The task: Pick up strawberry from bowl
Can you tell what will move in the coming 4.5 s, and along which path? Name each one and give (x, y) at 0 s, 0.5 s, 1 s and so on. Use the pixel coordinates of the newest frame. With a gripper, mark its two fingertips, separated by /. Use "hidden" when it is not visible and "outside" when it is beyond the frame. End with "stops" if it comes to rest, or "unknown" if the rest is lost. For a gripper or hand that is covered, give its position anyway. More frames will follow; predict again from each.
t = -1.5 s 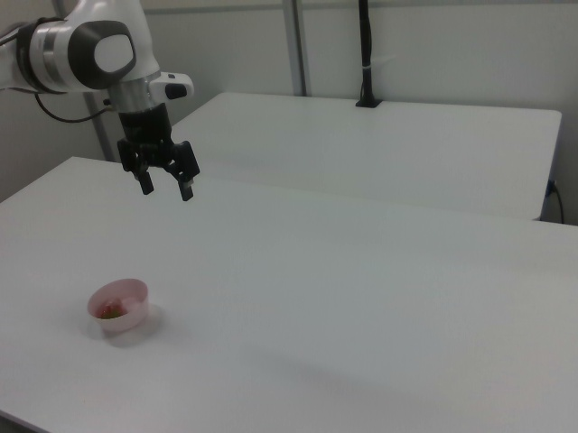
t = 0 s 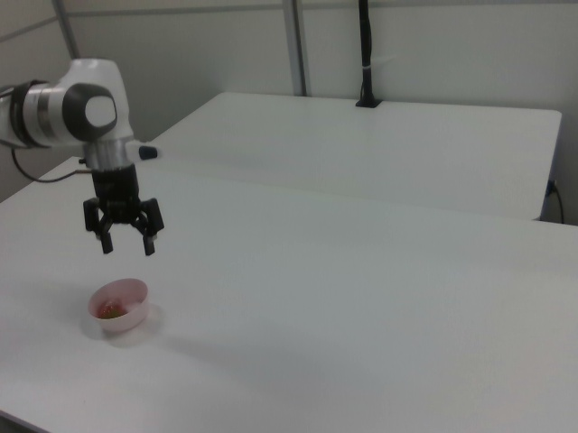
red strawberry: (112, 310) (112, 310) (113, 310) (115, 309) (121, 299) (154, 279) (212, 248) (257, 277) (270, 293) (275, 300)
black two-finger gripper: (108, 252)/(149, 253) (96, 293)/(133, 293) (102, 299)/(130, 300) (108, 305)/(127, 307) (115, 294)/(135, 298) (147, 273)/(167, 278) (205, 243)/(224, 248) (249, 273)/(270, 278) (225, 246)/(256, 251) (180, 195)/(223, 201)

